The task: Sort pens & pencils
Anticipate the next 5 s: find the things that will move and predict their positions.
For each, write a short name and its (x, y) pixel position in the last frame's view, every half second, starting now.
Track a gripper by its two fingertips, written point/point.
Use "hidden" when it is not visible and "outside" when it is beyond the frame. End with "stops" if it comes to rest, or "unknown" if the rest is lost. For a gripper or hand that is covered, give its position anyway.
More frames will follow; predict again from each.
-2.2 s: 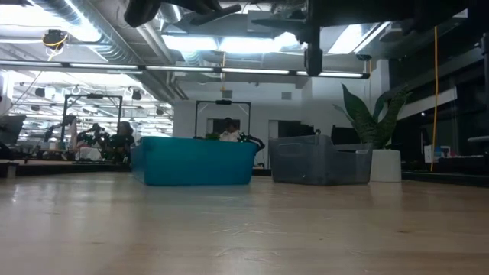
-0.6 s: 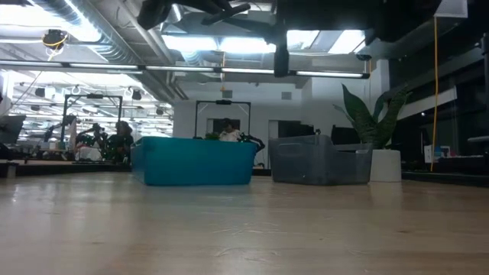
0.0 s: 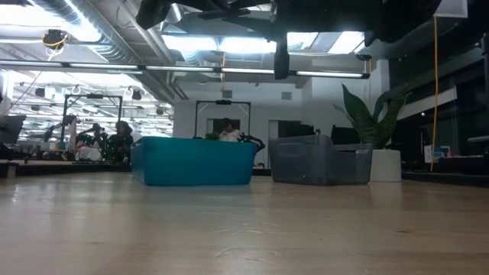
dark pen: (225, 14) (225, 12) (243, 27) (276, 72) (300, 118) (324, 115) (324, 133) hidden hidden hidden hidden
robot's left gripper: (226, 14)/(228, 12) (226, 11)/(227, 9) outside (181, 47)/(184, 44) (157, 67)/(159, 67) (159, 70)/(161, 70) (159, 71)/(161, 70) (157, 71)/(160, 71) (156, 71)/(159, 71) (157, 71)/(159, 71) (157, 65)/(159, 65)
robot's right gripper: (222, 9)/(222, 15) (222, 9)/(222, 14) (235, 17)/(236, 23) (273, 58)/(275, 62) (305, 102)/(308, 105) (324, 109)/(327, 110) (320, 132)/(323, 133) (318, 146)/(321, 148) (319, 151)/(322, 153) (315, 149)/(324, 152) (264, 48)/(270, 52)

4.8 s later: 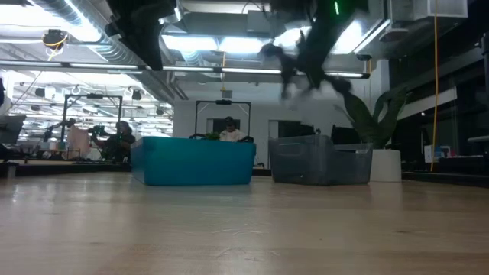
robot's left gripper: (158, 70)/(160, 70) (166, 19)/(168, 16) outside (215, 11)/(218, 9) (217, 40)/(220, 39) (204, 41)/(206, 40) (156, 32)/(157, 30) (139, 66)/(140, 64) (138, 87)/(139, 87) (138, 104)/(139, 104) (137, 106)/(138, 105)
robot's right gripper: (287, 114)/(294, 117) outside outside outside (414, 48)/(416, 50) (430, 59)/(431, 62) (429, 57)/(431, 59) (403, 39)/(404, 41) (399, 77)/(401, 79) (398, 85)/(401, 85) (396, 96)/(399, 96)

